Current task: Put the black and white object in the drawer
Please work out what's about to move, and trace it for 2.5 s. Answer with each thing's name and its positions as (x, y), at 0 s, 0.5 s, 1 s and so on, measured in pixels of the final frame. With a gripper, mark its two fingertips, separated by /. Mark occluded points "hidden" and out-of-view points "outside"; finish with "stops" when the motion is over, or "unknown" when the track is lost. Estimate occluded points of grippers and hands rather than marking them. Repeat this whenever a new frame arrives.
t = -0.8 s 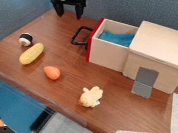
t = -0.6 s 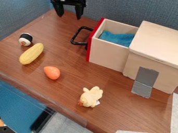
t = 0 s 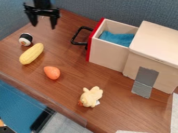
black and white toy sushi roll: (26, 39) (26, 38) (29, 33) (33, 28) (68, 11) (103, 8)
black robot gripper: (35, 26)/(53, 29) (17, 30)/(36, 34) (22, 30)/(38, 33) (26, 30)/(40, 33) (61, 14)/(74, 17) (96, 12)/(109, 15)

